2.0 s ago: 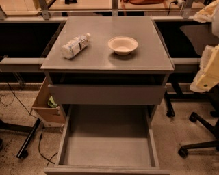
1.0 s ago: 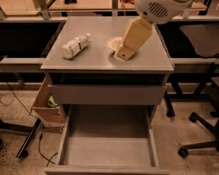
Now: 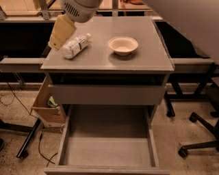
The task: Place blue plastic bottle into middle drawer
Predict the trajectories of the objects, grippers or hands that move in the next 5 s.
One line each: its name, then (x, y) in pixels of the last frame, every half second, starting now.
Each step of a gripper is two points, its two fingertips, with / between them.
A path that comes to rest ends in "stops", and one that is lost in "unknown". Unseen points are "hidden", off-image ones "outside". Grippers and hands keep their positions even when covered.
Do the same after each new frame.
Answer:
robot gripper with yellow fingers: (52, 48)/(83, 16) (52, 47)/(87, 22) (51, 46)/(91, 28) (51, 45)/(94, 32) (53, 43)/(98, 33) (55, 40)/(101, 34) (57, 36)/(102, 37) (53, 33)/(96, 40) (47, 32)/(88, 42) (46, 33)/(87, 43) (49, 36)/(87, 46)

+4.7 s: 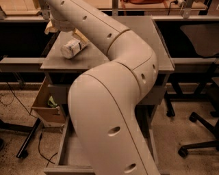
clear plastic bottle with blue label: (76, 46) (76, 46) (76, 46) (77, 45) (80, 43) (84, 41) (93, 40) (103, 44) (109, 44) (101, 49) (98, 70)
robot gripper with yellow fingers: (46, 33)/(87, 43) (50, 38)/(87, 47) (53, 42)/(88, 52) (58, 45)/(89, 53) (66, 43)/(91, 50) (73, 42)/(93, 47) (83, 42)/(102, 47) (93, 47)/(112, 53) (100, 48)/(118, 54) (92, 52)/(111, 56) (91, 74)/(107, 75)

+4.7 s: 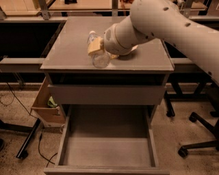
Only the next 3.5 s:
clear plastic bottle with blue label: (98, 50) (98, 80) (102, 107) (97, 121) (91, 129) (94, 127) (98, 125) (102, 124)
robot gripper with yellow fingers: (90, 53)/(109, 57) (92, 85)/(106, 84) (99, 114)/(108, 107) (95, 128)/(103, 120) (90, 135)/(97, 126) (91, 132)/(99, 125) (94, 130)/(103, 124) (98, 129)/(107, 123)

